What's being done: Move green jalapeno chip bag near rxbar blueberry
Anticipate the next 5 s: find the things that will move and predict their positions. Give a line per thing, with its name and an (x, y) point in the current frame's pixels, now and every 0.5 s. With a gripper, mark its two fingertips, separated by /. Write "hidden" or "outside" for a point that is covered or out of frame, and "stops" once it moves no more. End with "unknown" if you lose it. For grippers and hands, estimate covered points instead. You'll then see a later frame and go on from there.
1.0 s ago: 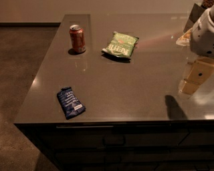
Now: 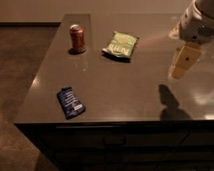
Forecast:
robot gripper with tan fingers: (173, 80)/(170, 36) (158, 63)/(160, 25) (143, 53)/(151, 22) (130, 49)/(143, 22) (121, 51)/(135, 26) (116, 54)/(130, 30) (115, 54)/(129, 32) (114, 55)/(127, 35) (115, 55)/(123, 43) (117, 53)/(122, 45) (119, 51)/(122, 46)

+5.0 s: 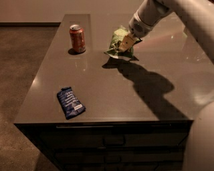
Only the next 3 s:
green jalapeno chip bag: (122, 43) (122, 49) (119, 59) (107, 67) (94, 75) (92, 80) (90, 85)
robot gripper with tan fingers: (119, 51)/(122, 46) (121, 57)/(123, 52) (119, 66)/(121, 60) (110, 74)/(111, 67) (99, 81)/(101, 74) (98, 86)/(94, 72) (97, 92)/(88, 71)

